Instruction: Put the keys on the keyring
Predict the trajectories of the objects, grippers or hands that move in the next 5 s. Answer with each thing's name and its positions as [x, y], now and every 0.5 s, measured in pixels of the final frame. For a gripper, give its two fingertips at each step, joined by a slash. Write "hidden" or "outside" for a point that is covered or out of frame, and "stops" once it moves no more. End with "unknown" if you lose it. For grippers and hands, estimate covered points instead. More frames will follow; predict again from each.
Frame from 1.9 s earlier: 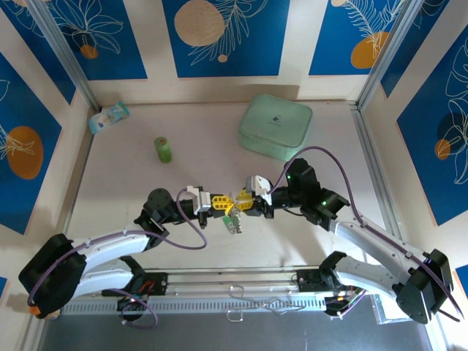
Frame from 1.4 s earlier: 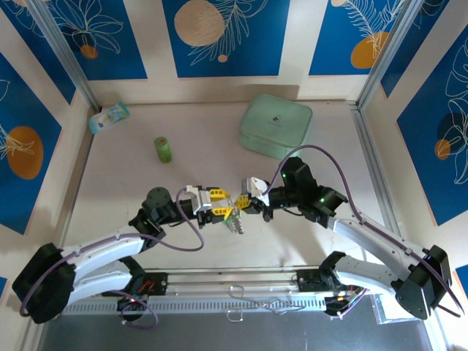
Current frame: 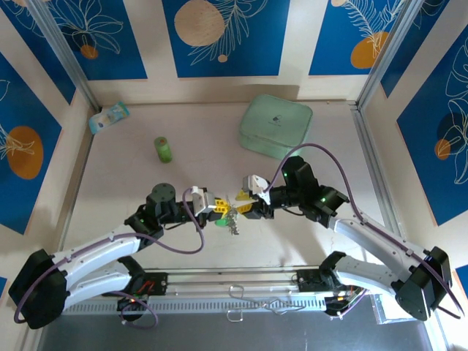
robot's right gripper: [237, 209]/[237, 199] [232, 206]/[232, 202] [233, 206]/[233, 205] [232, 207]/[232, 206] [239, 208]/[240, 198] [233, 207]/[233, 204] [232, 206]/[232, 206] [235, 209]/[235, 200] [235, 214]/[236, 206] stops

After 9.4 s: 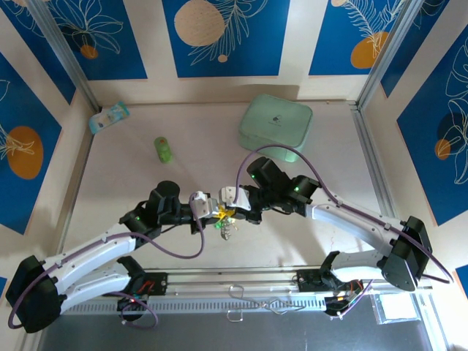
robot's right gripper: [229, 213]/[229, 212] [238, 214]/[238, 206] [238, 210]/[239, 203] [236, 212]/[236, 206] [235, 209]/[235, 208] [235, 211]/[235, 210] [232, 213]/[232, 208] [231, 209]/[231, 209] [231, 208]/[231, 207] [236, 210]/[235, 203] [235, 212]/[235, 206]

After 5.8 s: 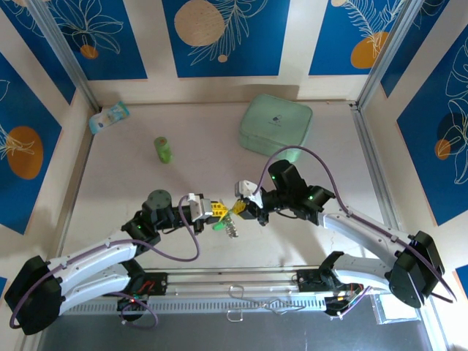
robot's right gripper: [234, 211]/[234, 210] [234, 211]/[234, 205] [230, 208]/[230, 207] [235, 205]/[235, 204] [231, 209]/[231, 209] [237, 209]/[237, 202] [234, 212]/[234, 208] [233, 210]/[233, 210] [236, 214]/[236, 205] [238, 214]/[240, 205] [240, 211]/[243, 201]

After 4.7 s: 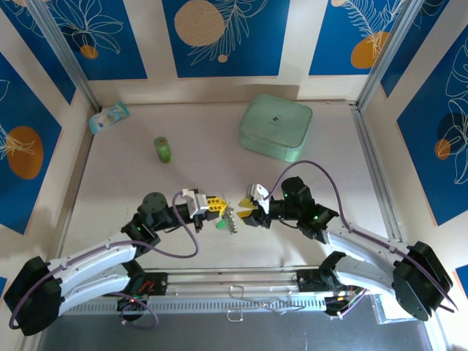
large metal keyring plate: [228, 216] [228, 211] [229, 212] [229, 213] [230, 213] [232, 214] [236, 211] [221, 204] [204, 199] [229, 204] [241, 208]
silver key with green tag: [222, 225] [225, 221] [226, 222] [226, 224] [228, 223] [225, 224] [228, 220] [218, 213] [201, 206] [208, 201] [213, 196]
black key with green tag: [230, 220] [228, 216] [229, 218] [229, 219] [231, 219] [231, 219] [233, 215] [220, 206] [204, 197] [216, 191] [224, 187]
robot's left gripper: [226, 204]/[226, 204] [226, 200]/[226, 200] [227, 201]/[227, 201] [228, 202]/[228, 202] [228, 202]/[229, 203] [229, 204]/[229, 205] [227, 196]/[231, 209] [189, 169]/[205, 181] [154, 167]/[173, 171] [160, 170]/[179, 175] [161, 170]/[180, 174]
robot's right gripper: [238, 213]/[240, 204] [242, 209]/[245, 200] [241, 213]/[243, 202] [235, 212]/[236, 200] [231, 206]/[231, 203] [235, 198]/[235, 197] [240, 196]/[240, 196] [234, 190]/[234, 189] [212, 181]/[212, 181] [247, 205]/[247, 205] [271, 213]/[271, 212]

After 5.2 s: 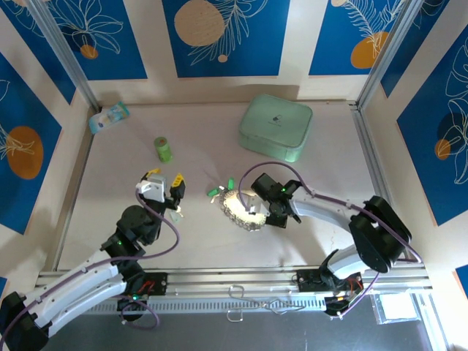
robot's left gripper: [160, 170]/[179, 174] [160, 172]/[179, 176] [179, 176]/[198, 182] [195, 182]/[212, 186] [198, 183]/[214, 186] [198, 183]/[214, 186] [198, 182]/[214, 185] stops
robot's right gripper: [276, 214]/[276, 214] [288, 214]/[289, 208] [254, 197]/[259, 188] [260, 212]/[266, 211] [266, 224]/[271, 225] [266, 223]/[271, 225] [268, 221]/[269, 221] [268, 215]/[269, 215] [263, 226]/[263, 226] [261, 225]/[265, 225] [255, 217]/[262, 215]

